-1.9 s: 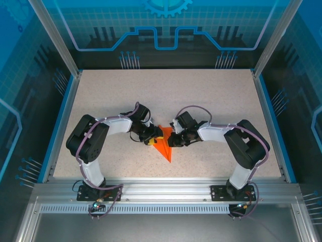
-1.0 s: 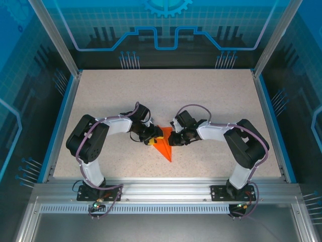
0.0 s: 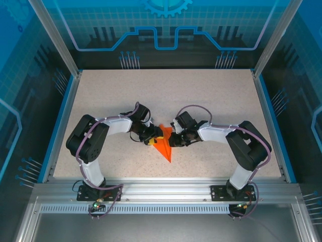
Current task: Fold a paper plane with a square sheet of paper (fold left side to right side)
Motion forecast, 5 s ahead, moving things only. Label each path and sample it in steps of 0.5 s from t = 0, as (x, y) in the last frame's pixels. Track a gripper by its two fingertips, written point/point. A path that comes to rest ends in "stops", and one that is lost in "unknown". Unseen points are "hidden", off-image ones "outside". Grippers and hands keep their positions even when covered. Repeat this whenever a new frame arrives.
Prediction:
robot's left gripper: (156, 142)/(162, 138) (156, 142)/(162, 138) (156, 142)/(162, 138) (156, 142)/(162, 138) (156, 138)/(162, 135) (166, 137)/(167, 137) (165, 140)/(166, 139) stops
robot's right gripper: (170, 144)/(171, 144) (170, 144)/(171, 144) (170, 144)/(171, 144) (170, 145)/(171, 144) (170, 145)/(171, 145) (171, 145)/(171, 145) (171, 145)/(171, 145) (170, 145)/(171, 145) (170, 139)/(171, 139) (164, 151)/(165, 151) (164, 153)/(165, 153)

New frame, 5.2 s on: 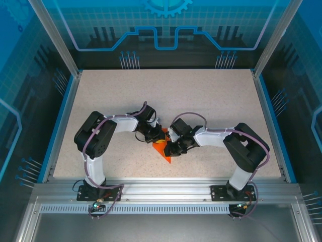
robot's left gripper: (164, 141)/(165, 141) (164, 141)/(165, 141) (164, 142)/(164, 141) (164, 142)/(164, 142) (164, 142)/(164, 142) (164, 143)/(165, 142) (164, 143)/(165, 142) (164, 143)/(165, 142) (164, 140)/(165, 139) (167, 147)/(168, 147) (167, 148)/(168, 148)
robot's right gripper: (165, 155)/(166, 155) (166, 157)/(167, 157) (167, 158)/(168, 158) (169, 160)/(170, 160) (170, 161)/(171, 161) (172, 163)/(173, 163) (171, 159)/(172, 159) (170, 154)/(171, 154) stops

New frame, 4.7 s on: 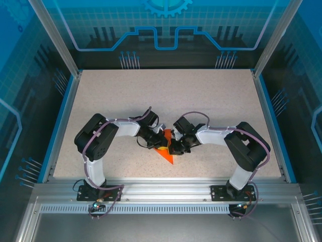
robot's left gripper: (167, 148)/(168, 148) (167, 149)/(168, 148) (167, 148)/(167, 148) (164, 144)/(165, 144) (161, 138)/(161, 138) (156, 130)/(156, 130) (157, 130)/(157, 129) (161, 134)/(161, 134) (160, 134)/(161, 133) (155, 126)/(155, 126) (150, 119)/(154, 117)

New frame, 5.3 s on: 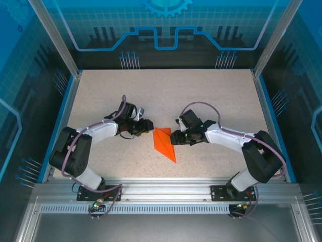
orange folded paper: (165, 142) (165, 142) (166, 142) (168, 139) (169, 127) (169, 119) (171, 121) (172, 122) (171, 121) (170, 120) (171, 125)
robot's left gripper: (148, 131)/(154, 128) (156, 138)/(162, 136) (162, 135)/(167, 133) (169, 131)/(169, 131) (168, 112)/(168, 112) (168, 106)/(168, 106) (168, 109)/(168, 109) (165, 112)/(169, 108) (146, 110)/(155, 107) (136, 113)/(148, 110) (125, 110)/(139, 107)
robot's right gripper: (172, 141)/(179, 140) (173, 140)/(180, 139) (178, 139)/(186, 139) (180, 140)/(190, 141) (173, 140)/(181, 142) (168, 135)/(173, 138) (171, 125)/(174, 127) (173, 125)/(174, 126) (175, 126)/(175, 127) (172, 124)/(172, 124) (183, 123)/(184, 123)

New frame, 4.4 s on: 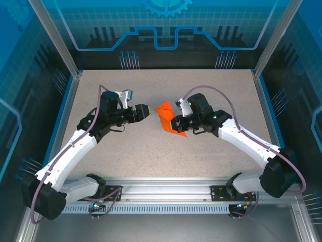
orange folded paper: (170, 118) (171, 124) (173, 129) (174, 138) (175, 140) (175, 140) (175, 140) (174, 141) (173, 143) stops
robot's left gripper: (138, 113)/(149, 110) (127, 110)/(141, 108) (123, 111)/(137, 108) (124, 114)/(138, 109) (138, 125)/(147, 118) (156, 136)/(165, 130) (166, 134)/(170, 132) (169, 132)/(169, 132) stops
robot's right gripper: (171, 125)/(171, 125) (181, 122)/(181, 122) (179, 133)/(179, 132) (172, 150)/(177, 139) (175, 145)/(188, 136) (181, 132)/(196, 131) (186, 133)/(201, 132) (183, 131)/(195, 132) (176, 128)/(184, 128) (174, 131)/(179, 132) (177, 132)/(180, 132)

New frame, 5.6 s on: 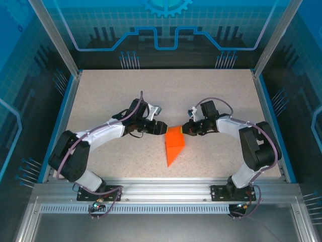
orange folded paper: (175, 143) (170, 138) (169, 138) (169, 138) (169, 138) (169, 137) (170, 136) (168, 135) (167, 134) (165, 134) (164, 133)
robot's left gripper: (160, 129)/(167, 130) (164, 146)/(173, 152) (167, 147)/(176, 154) (165, 147)/(173, 153) (167, 149)/(170, 151) (169, 149)/(169, 149) (171, 147)/(171, 147) (172, 144)/(172, 144) (168, 145)/(168, 144) (167, 142)/(167, 142) (165, 143)/(165, 142)
robot's right gripper: (181, 132)/(181, 132) (176, 127)/(176, 127) (176, 127)/(176, 127) (176, 128)/(176, 128) (176, 128)/(176, 128) (179, 121)/(186, 124) (188, 130)/(199, 133) (181, 137)/(191, 140) (176, 137)/(184, 140) (172, 136)/(180, 138) (169, 133)/(176, 136)

